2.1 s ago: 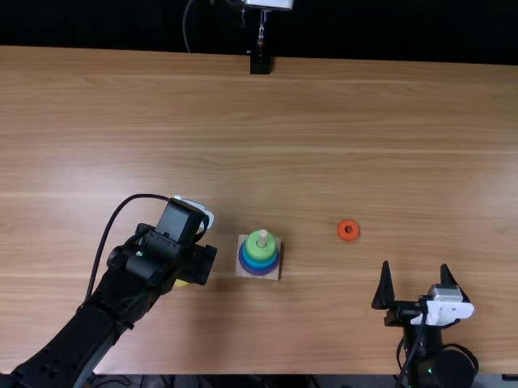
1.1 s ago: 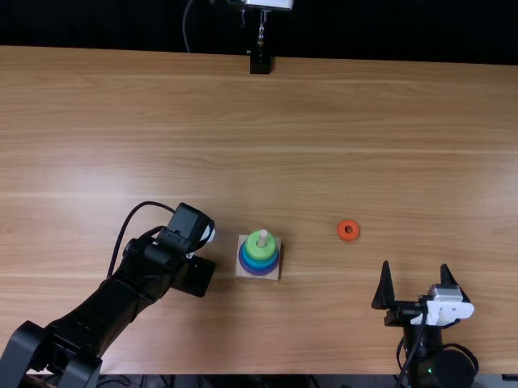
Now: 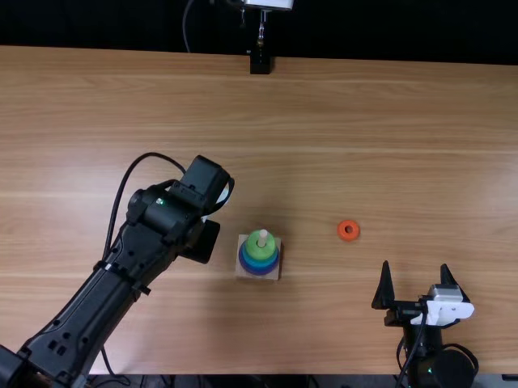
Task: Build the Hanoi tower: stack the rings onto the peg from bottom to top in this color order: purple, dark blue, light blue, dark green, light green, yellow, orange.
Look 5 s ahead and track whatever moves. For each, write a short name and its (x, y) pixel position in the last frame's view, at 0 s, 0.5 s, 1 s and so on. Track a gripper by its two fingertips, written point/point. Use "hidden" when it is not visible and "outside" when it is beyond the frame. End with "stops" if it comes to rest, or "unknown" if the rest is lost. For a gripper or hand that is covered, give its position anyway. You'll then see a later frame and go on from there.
robot's left gripper: (174, 236)/(200, 245) (207, 213)/(236, 221) (238, 214)/(268, 221) (239, 224)/(270, 231) (246, 230)/(276, 237) (247, 230)/(276, 238) (249, 232)/(278, 240) (241, 243)/(282, 254) (232, 198)/(285, 205) (119, 171)/(174, 163) (95, 238)/(143, 234)

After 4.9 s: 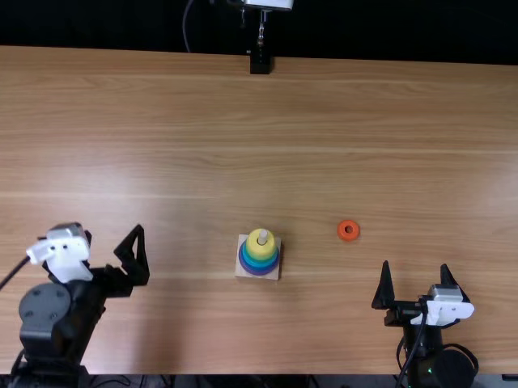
robot's left gripper: (92, 229)/(141, 224) (83, 262)/(135, 259) (80, 264)/(134, 266) stops
robot's right gripper: (386, 261)/(442, 262) (386, 261)/(442, 262) (386, 261)/(442, 262) (386, 261)/(442, 262) (386, 261)/(442, 262) (386, 261)/(442, 262) (397, 258)/(456, 260) (422, 228)/(491, 230) (365, 190)/(421, 183) (338, 203)/(386, 195) (332, 220)/(377, 213)

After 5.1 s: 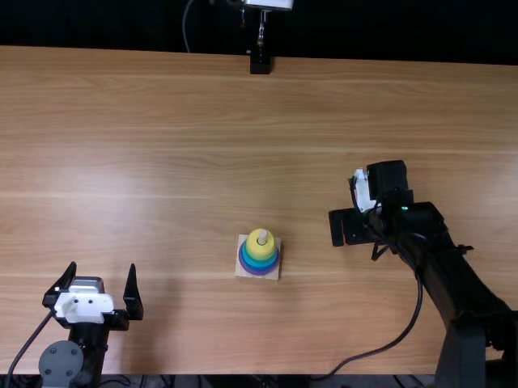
robot's right gripper: (331, 225)/(375, 218) (322, 230)/(365, 222) (322, 232)/(365, 224) (321, 232)/(365, 223) (322, 234)/(362, 226) (333, 233)/(352, 229) (326, 227)/(346, 222) (316, 241)/(337, 233) (282, 241)/(302, 227) (269, 237)/(291, 222) (261, 242)/(282, 226)

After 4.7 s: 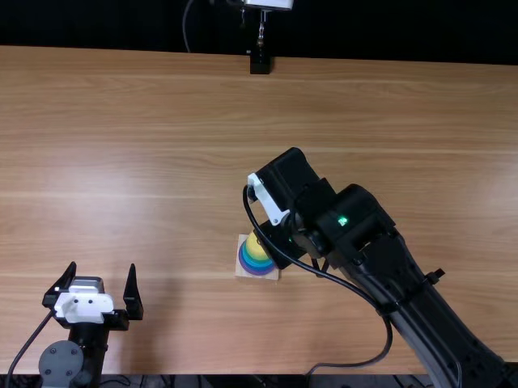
robot's right gripper: (263, 241)/(284, 226) (259, 243)/(280, 227) (256, 241)/(277, 226) (253, 240)/(274, 226) (252, 241)/(273, 227) (243, 248)/(272, 228) (230, 224)/(271, 197) (327, 131)/(387, 117) (410, 211)/(473, 213) (389, 255)/(445, 258) (387, 260)/(442, 264)

